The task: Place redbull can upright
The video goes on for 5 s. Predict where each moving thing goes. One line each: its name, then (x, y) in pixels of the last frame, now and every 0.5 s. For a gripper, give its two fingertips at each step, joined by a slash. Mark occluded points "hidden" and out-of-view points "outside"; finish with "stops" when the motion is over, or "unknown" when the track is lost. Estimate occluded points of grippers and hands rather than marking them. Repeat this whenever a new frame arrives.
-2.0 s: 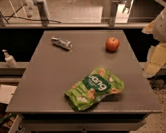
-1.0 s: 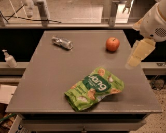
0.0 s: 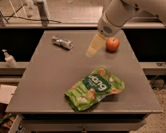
robot gripper: (89, 56)/(100, 27) (85, 55)/(97, 28) (78, 54)/(89, 29) (70, 53)/(80, 30) (65, 51)/(74, 31) (60, 49)/(69, 31) (56, 47)/(64, 31) (51, 49)/(60, 31) (49, 51)/(59, 32) (50, 51)/(62, 33) (53, 49)/(63, 35)

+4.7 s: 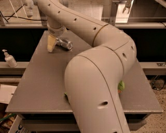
silver Red Bull can: (62, 43) (63, 42) (64, 41) (65, 39) (65, 38) (64, 37) (61, 35) (59, 33) (58, 33) (60, 35) (63, 39)
robot gripper: (50, 51)/(62, 33) (54, 48)/(63, 35) (58, 45)/(63, 37) (60, 43)/(63, 36) (59, 41)/(62, 35) (57, 37)/(60, 31) (54, 34)/(58, 28) (52, 31)/(56, 26) (51, 32)/(56, 26) (53, 34)/(58, 28) (56, 38)/(62, 32)

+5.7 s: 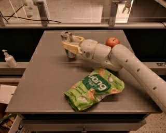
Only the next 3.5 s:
silver Red Bull can: (69, 44) (69, 45) (70, 46) (69, 47) (69, 47) (71, 48) (73, 50) (73, 50)
robot gripper: (63, 44)/(68, 37) (64, 45)/(69, 38) (64, 47)/(69, 39) (64, 48)/(70, 40) (65, 49)/(70, 41) (66, 51)/(71, 42) (71, 58)/(80, 40) (74, 63)/(87, 36)

